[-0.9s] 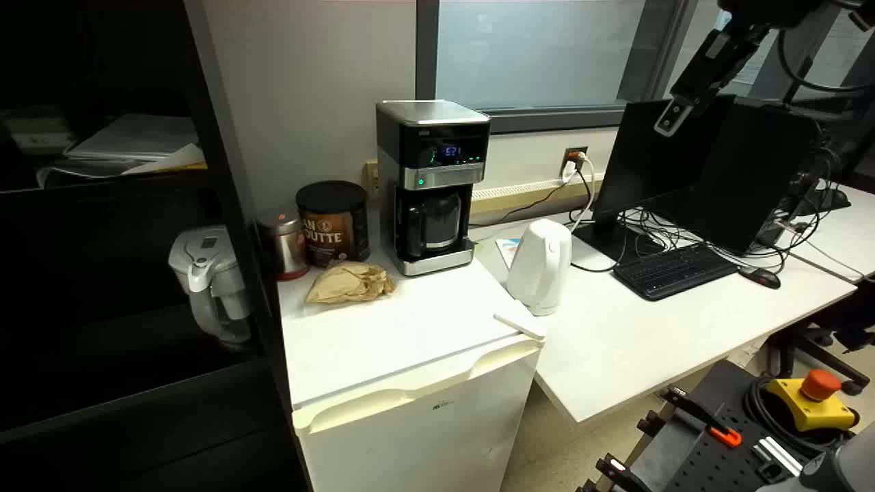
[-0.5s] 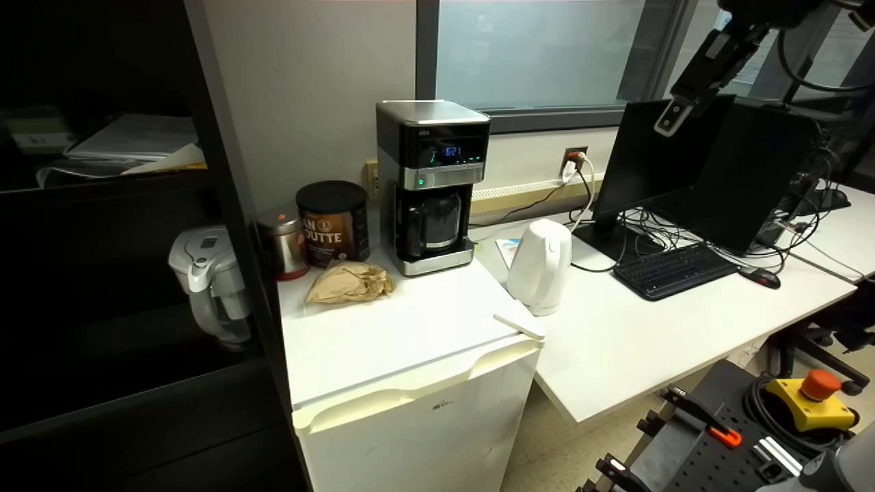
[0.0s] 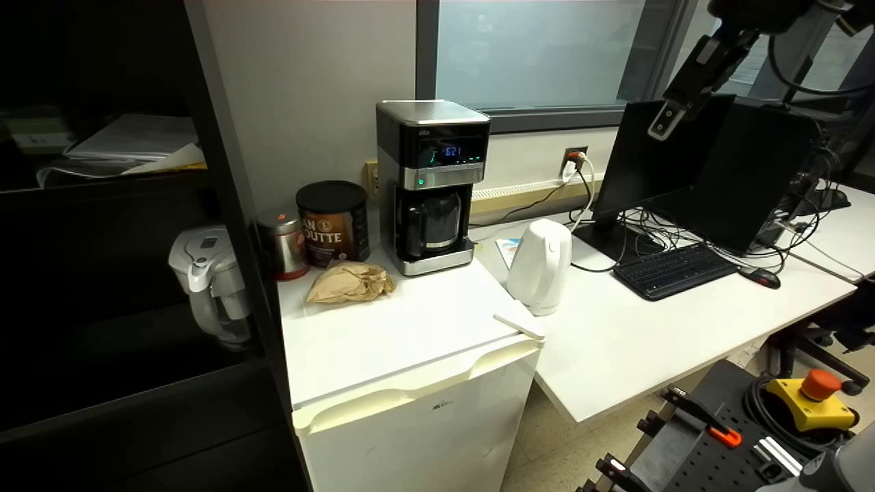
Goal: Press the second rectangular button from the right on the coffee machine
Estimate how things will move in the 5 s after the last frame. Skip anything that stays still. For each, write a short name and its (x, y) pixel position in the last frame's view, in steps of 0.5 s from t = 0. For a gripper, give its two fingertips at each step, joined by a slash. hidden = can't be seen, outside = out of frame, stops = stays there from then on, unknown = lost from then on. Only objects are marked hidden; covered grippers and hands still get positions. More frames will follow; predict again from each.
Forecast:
gripper: (683, 117)/(656, 134) (631, 125)/(603, 143) (577, 138)/(546, 157) (536, 154)/(517, 162) (506, 165)/(506, 166) (497, 167)/(497, 167) (487, 167)/(486, 167) (476, 168)/(476, 168) stops

